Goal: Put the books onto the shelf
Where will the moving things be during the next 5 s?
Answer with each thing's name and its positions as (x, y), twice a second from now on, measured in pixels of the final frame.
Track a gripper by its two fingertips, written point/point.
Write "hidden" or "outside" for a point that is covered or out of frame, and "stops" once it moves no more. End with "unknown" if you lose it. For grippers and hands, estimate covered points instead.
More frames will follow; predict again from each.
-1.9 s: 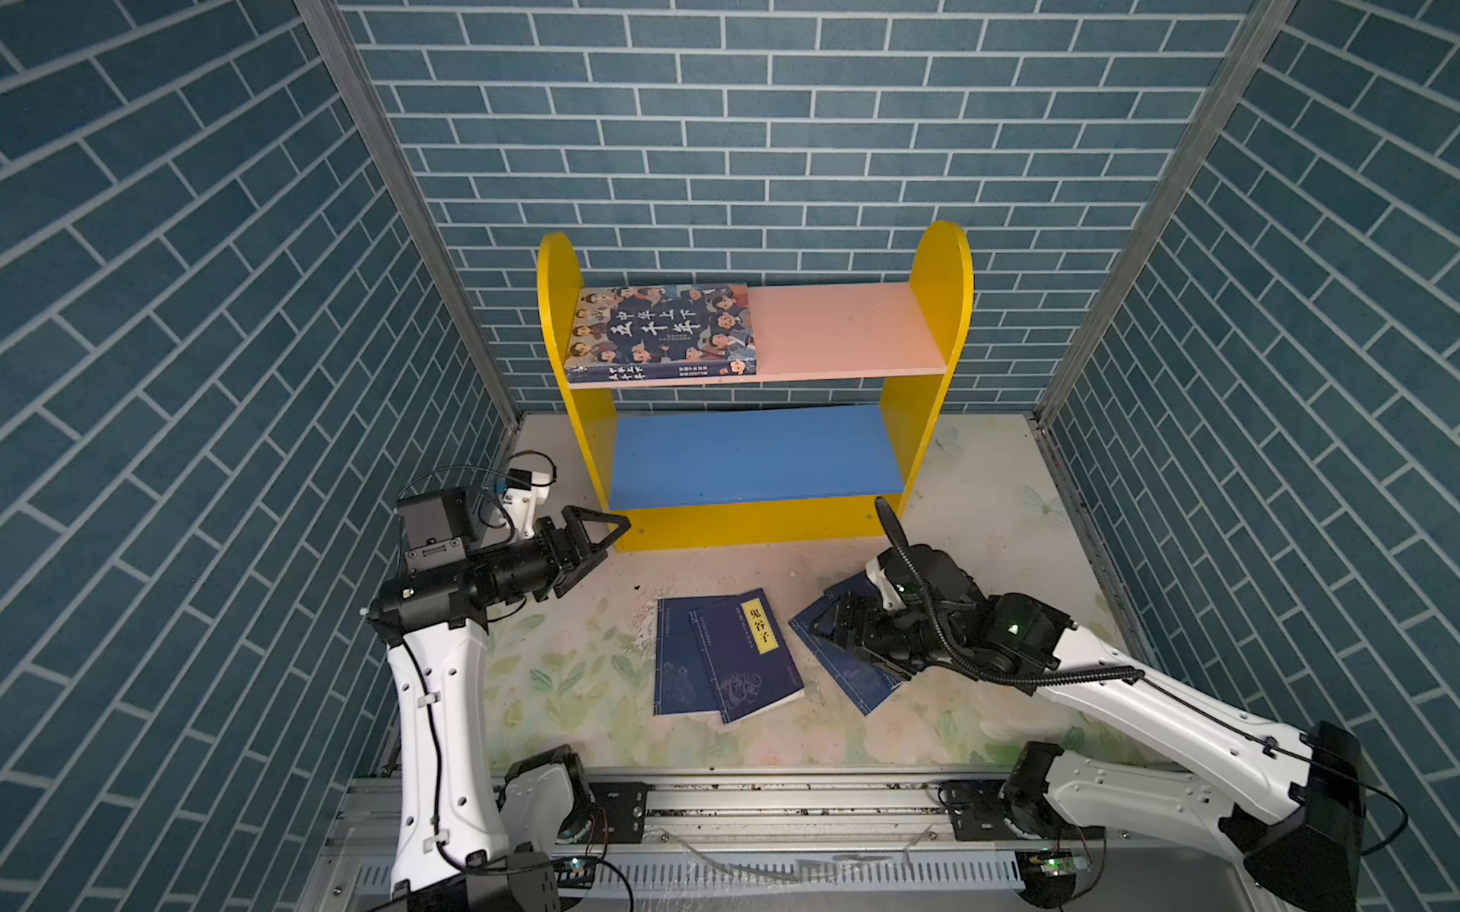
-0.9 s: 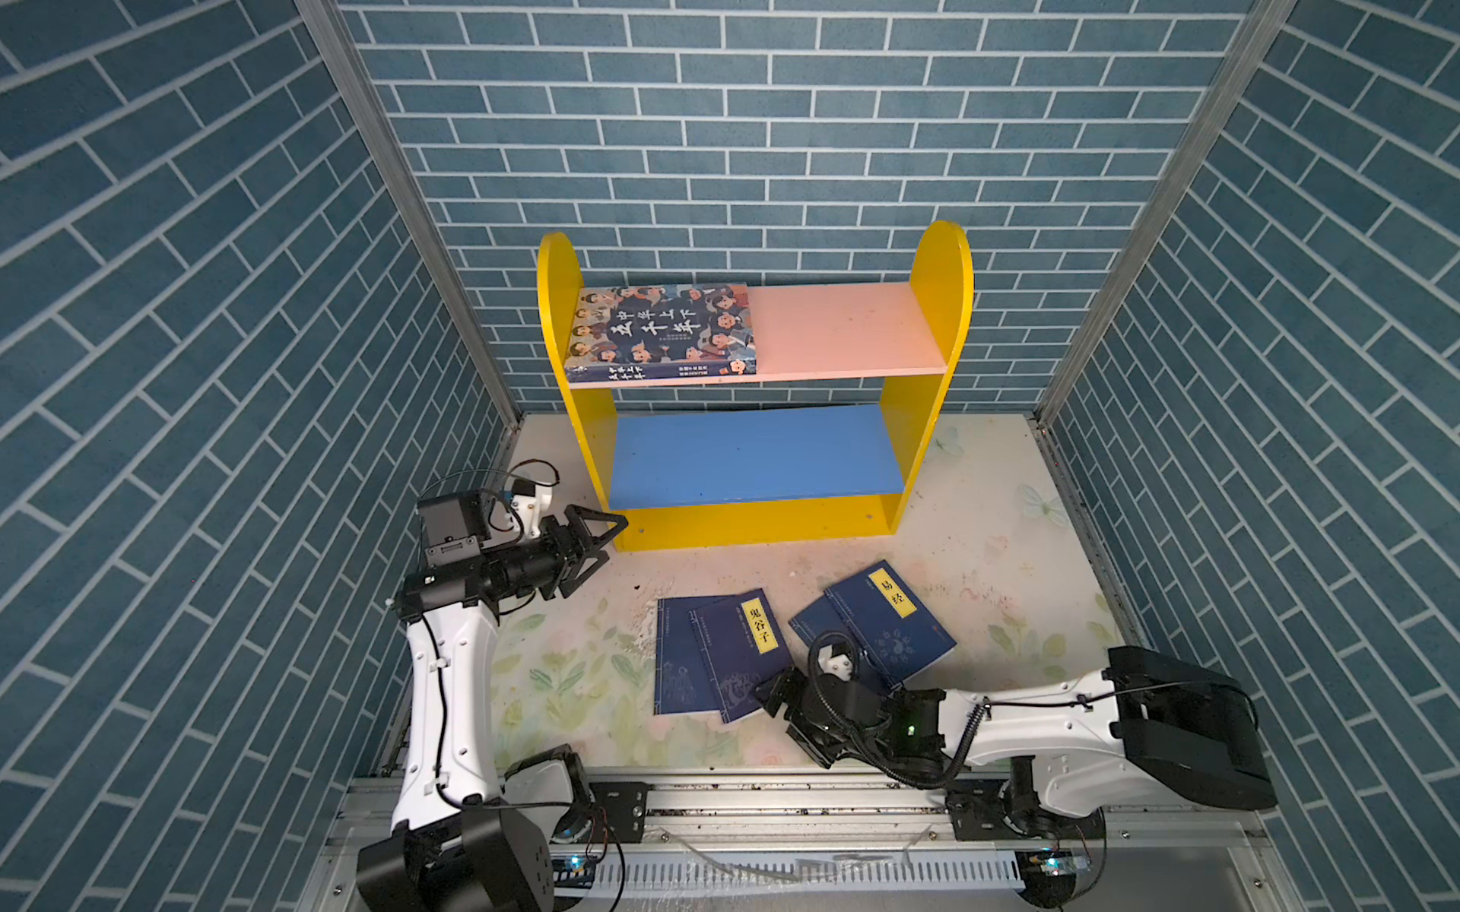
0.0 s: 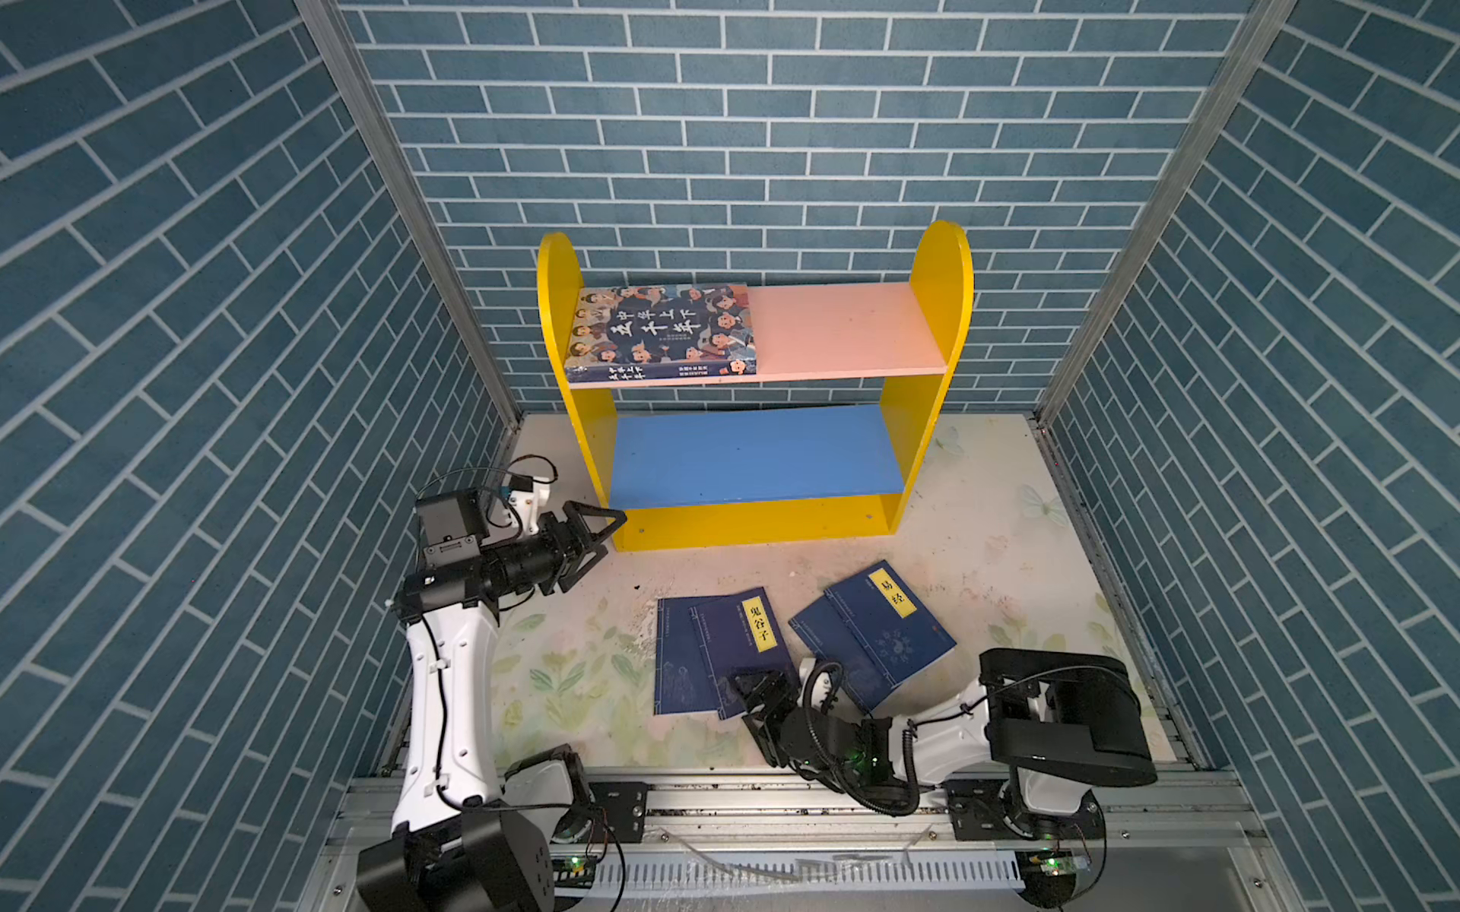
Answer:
robot's left gripper: (606, 547)/(623, 516) (606, 547)/(622, 516) (607, 550)/(622, 518) (608, 552)/(623, 519) (626, 566)/(641, 532) (689, 598)/(716, 588) (699, 589)/(732, 598) (702, 587)/(732, 598) (707, 587)/(735, 596) (708, 583)/(735, 592) (704, 570)/(733, 581)
robot's right gripper: (734, 680)/(748, 717) (751, 693)/(758, 711) (757, 682)/(766, 707) (761, 676)/(769, 701) (780, 672)/(794, 699) (779, 671)/(792, 698) (778, 668)/(791, 695) stops

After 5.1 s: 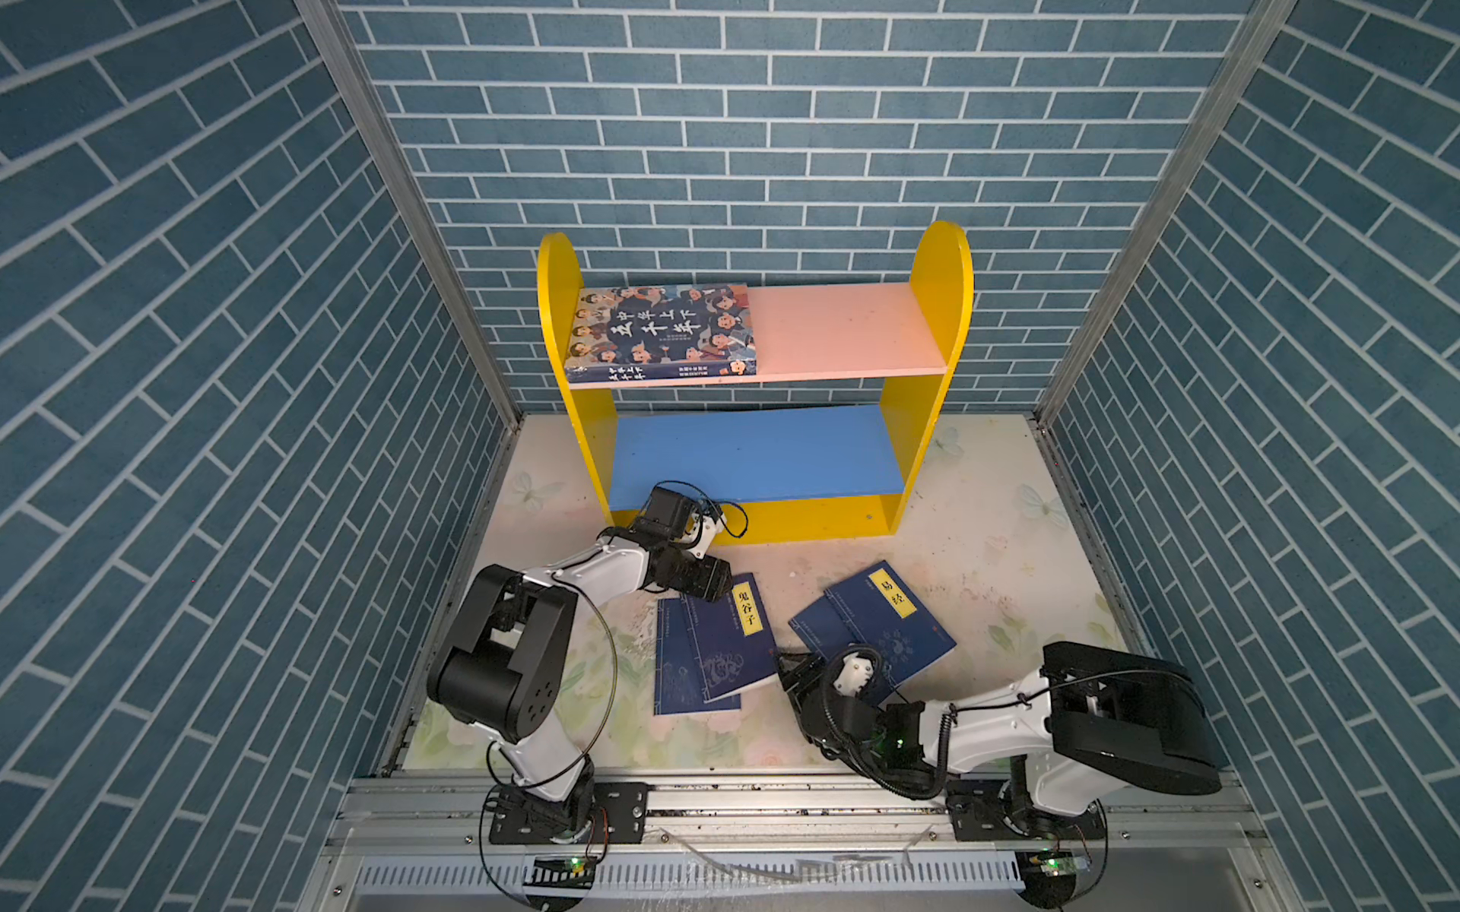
dark blue book with yellow label: (730, 634) (730, 634) (733, 636) (737, 638) (744, 644) (755, 650) (771, 614) (757, 575) (723, 534) (713, 515) (706, 503)
robot's left gripper: (703, 576)/(733, 586) (705, 581)/(734, 591) (706, 589)/(734, 598) (706, 594)/(734, 603) (710, 599)/(739, 609) (705, 548)/(739, 568) (685, 549)/(728, 561) (690, 593)/(718, 580) (693, 566)/(718, 557) (692, 546)/(708, 534) (692, 536)/(699, 524)
robot's right gripper: (779, 658)/(792, 691) (759, 651)/(771, 686) (753, 649)/(764, 685) (751, 653)/(760, 682) (765, 670)/(769, 679) (779, 669)/(780, 672) (799, 620)/(801, 623) (798, 572)/(800, 574) (757, 545)/(760, 547) (748, 526)/(749, 529) (742, 514)/(743, 517)

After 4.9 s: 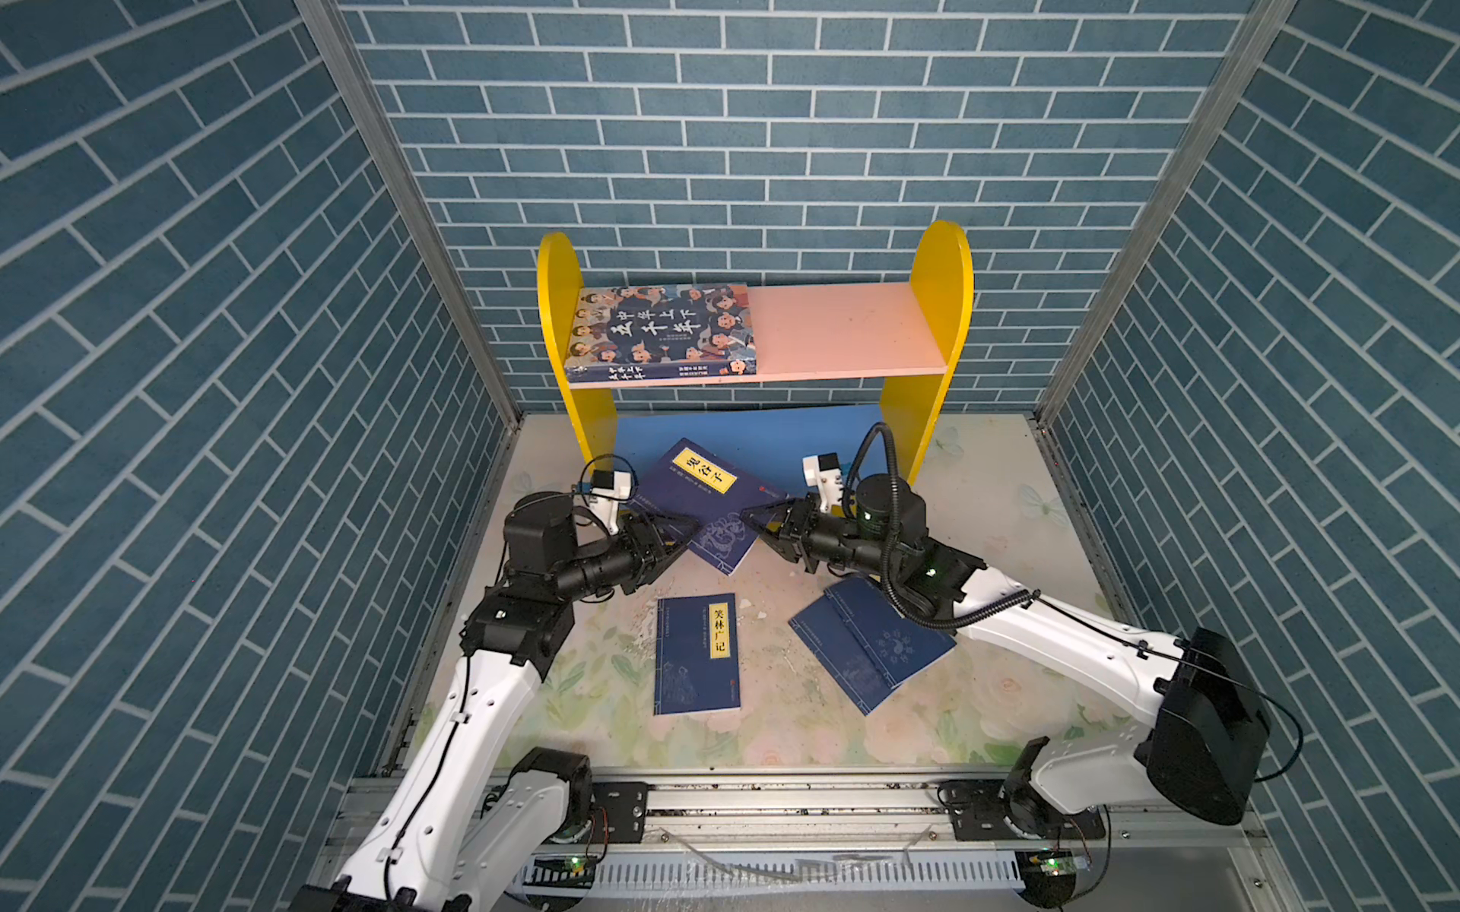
dark blue book with yellow label: (707, 504) (702, 500) (690, 483) (685, 472) stops
robot's left gripper: (692, 537)/(700, 524) (693, 529)/(695, 526) (678, 506)/(680, 502) (678, 492)/(679, 488) (675, 499)/(676, 494) (651, 534)/(660, 503) (642, 528)/(649, 497) stops
robot's right gripper: (743, 515)/(744, 517) (739, 513)/(742, 519) (735, 492)/(742, 511) (713, 493)/(722, 512) (711, 491)/(712, 494) (721, 489)/(722, 491) (713, 481)/(714, 484) (707, 470)/(709, 474) (706, 462)/(713, 474) (707, 456)/(721, 473) (710, 457)/(731, 475)

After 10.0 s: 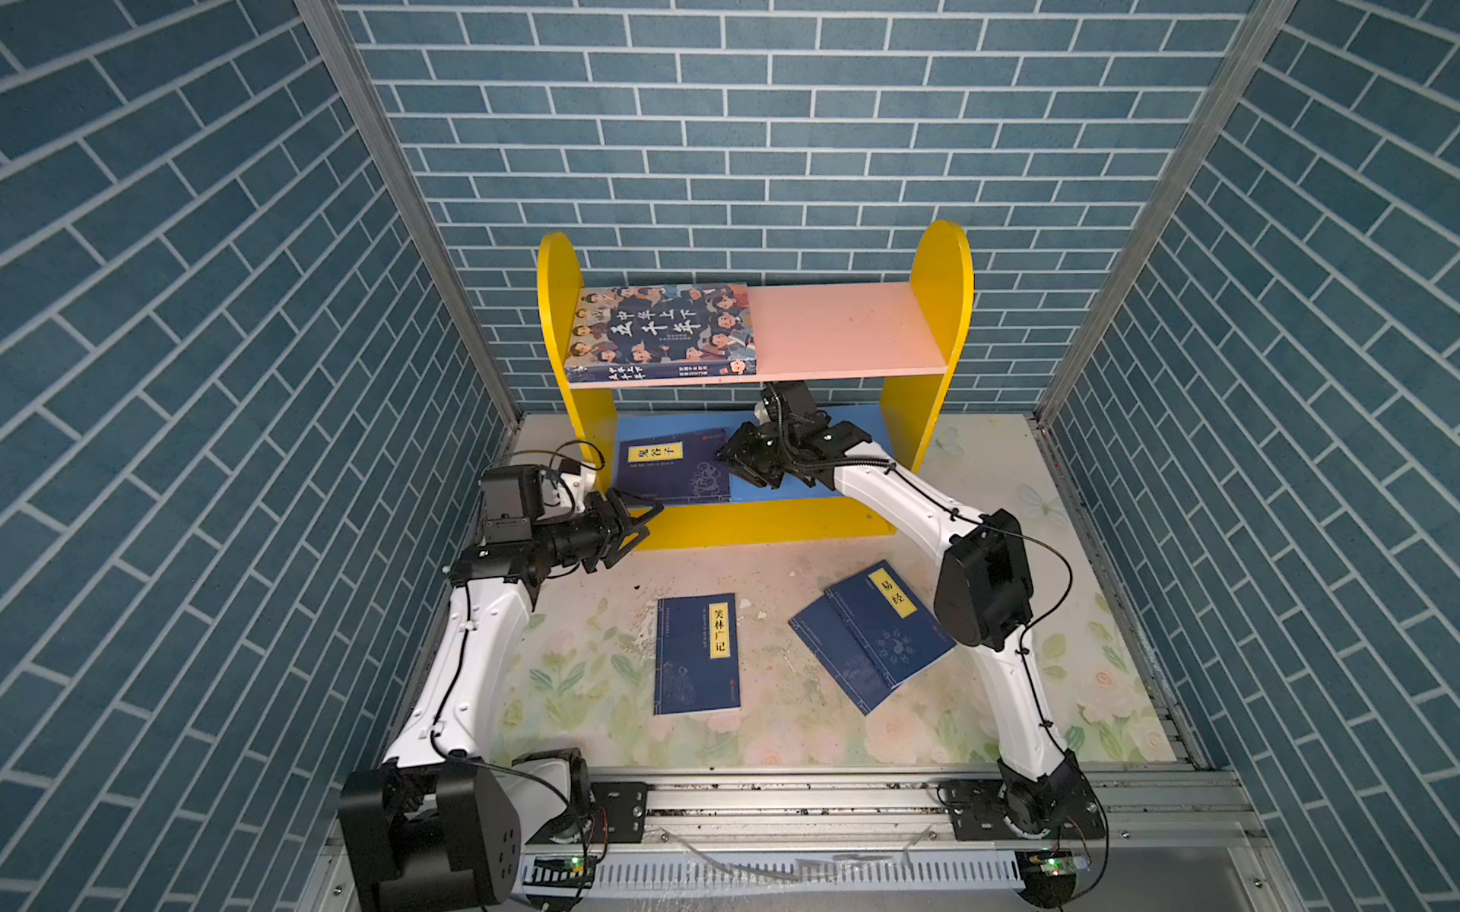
robot's left gripper: (648, 528)/(661, 506) (643, 526)/(656, 504) (641, 524)/(655, 504) (638, 524)/(652, 503) (620, 521)/(641, 506) (591, 530)/(611, 515) (572, 530)/(587, 509) (560, 519)/(570, 495) stops
robot's right gripper: (711, 458)/(725, 468) (706, 458)/(719, 468) (702, 454)/(717, 465) (697, 451)/(715, 465) (714, 454)/(739, 472) (738, 466)/(759, 482) (717, 497)/(731, 507) (658, 528)/(667, 534) (639, 497)/(644, 501) (625, 512)/(630, 516) (616, 504)/(620, 508)

